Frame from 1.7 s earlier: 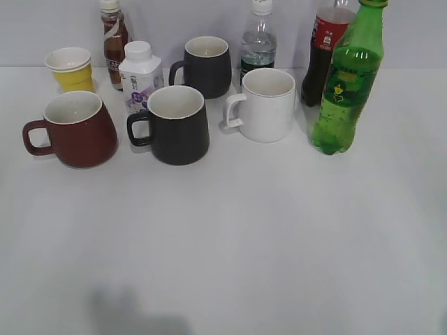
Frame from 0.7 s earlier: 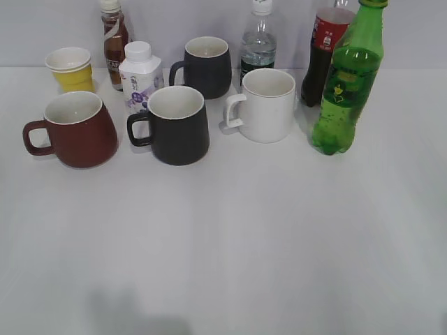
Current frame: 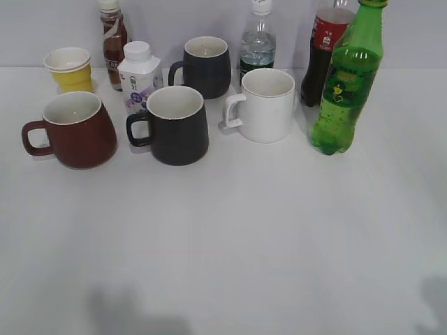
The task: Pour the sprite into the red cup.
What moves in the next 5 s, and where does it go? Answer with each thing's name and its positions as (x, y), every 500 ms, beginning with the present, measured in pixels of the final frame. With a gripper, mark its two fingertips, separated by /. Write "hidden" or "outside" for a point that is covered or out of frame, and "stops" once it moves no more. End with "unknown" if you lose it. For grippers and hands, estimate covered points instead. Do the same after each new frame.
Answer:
red mug: (77, 130) (77, 130) (77, 130) (77, 130) (77, 130) (77, 130) (77, 129) (80, 125) (76, 124) (83, 128) (127, 160)
robot's left gripper: outside outside outside outside (1, 146)/(19, 146) (20, 136)/(37, 137) (32, 132)/(48, 132) (52, 117)/(57, 118) (35, 105)/(40, 106) (47, 102)/(52, 104) (107, 128)/(112, 131)
robot's right gripper: outside outside outside outside outside outside outside (441, 108)/outside (377, 110)/(413, 96) (330, 118)/(370, 108) (317, 116)/(354, 108)

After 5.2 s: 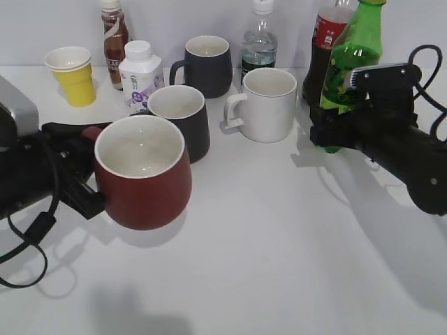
red mug: (140, 171) (144, 174) (173, 165) (193, 177) (215, 191) (220, 190) (210, 180) (206, 177) (206, 181) (207, 184) (206, 190)
green Sprite bottle: (348, 79) (350, 74) (357, 48) (337, 32) (304, 41) (290, 67) (284, 80) (281, 87) (280, 94) (279, 101) (279, 101)
robot's left gripper: (115, 131)/(119, 135) (119, 134)/(123, 138) (153, 132)/(156, 135) (176, 132)/(179, 136) (206, 157)/(209, 161) (202, 147)/(205, 151) (191, 139)/(194, 143) (184, 140)/(187, 143) (188, 143)/(191, 147) (190, 143)/(193, 147) (193, 149)/(196, 153)
robot's right gripper: (315, 112)/(350, 106) (317, 98)/(345, 93) (330, 89)/(356, 82) (308, 53)/(333, 38) (284, 70)/(304, 45) (285, 86)/(299, 57) (287, 86)/(298, 57) (288, 86)/(296, 57) (289, 85)/(294, 57) stops

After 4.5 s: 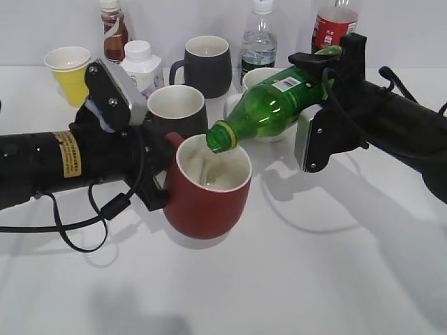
red mug: (207, 184) (206, 190) (206, 195) (206, 198) (206, 198) (207, 194) (209, 185) (197, 159) (146, 119) (74, 97) (48, 98)
green Sprite bottle: (279, 101) (279, 101) (278, 101) (278, 101) (278, 101) (279, 97) (281, 87) (292, 65) (317, 35) (348, 29) (371, 38)
robot's left gripper: (190, 143)/(193, 147) (193, 149)/(195, 153) (194, 151)/(196, 156) (194, 152)/(196, 156) (194, 152)/(196, 156) (193, 152)/(196, 156) (194, 145)/(197, 149) (187, 120)/(190, 124) (125, 74)/(129, 77) (36, 75)/(40, 77) (10, 93)/(14, 94)
robot's right gripper: (290, 85)/(293, 58) (291, 84)/(292, 58) (291, 83)/(292, 56) (291, 82)/(292, 55) (291, 82)/(292, 55) (291, 82)/(292, 55) (293, 85)/(298, 57) (286, 91)/(302, 65) (283, 64)/(305, 46) (313, 47)/(339, 39) (342, 58)/(368, 57)

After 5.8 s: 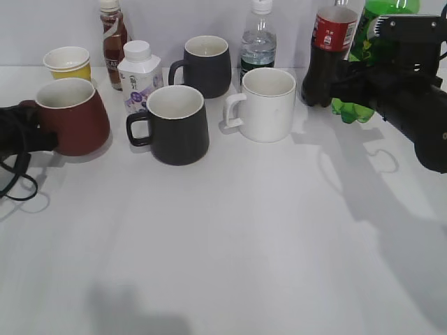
red mug: (70, 117) (76, 121) stops
green Sprite bottle: (375, 49) (368, 55) (360, 67) (354, 77) (352, 78) stops
robot's left gripper: (35, 108)/(40, 108) (42, 113)/(46, 114) (37, 111)/(55, 114) (30, 134)/(49, 137) (13, 142)/(33, 144) outside/(9, 126) outside outside outside stops
robot's right gripper: (342, 66)/(368, 65) (340, 72)/(365, 70) (320, 97)/(344, 93) (318, 102)/(350, 98) (321, 118)/(358, 115) (328, 152)/(365, 148) (354, 192)/(395, 185) (432, 236)/outside outside outside outside

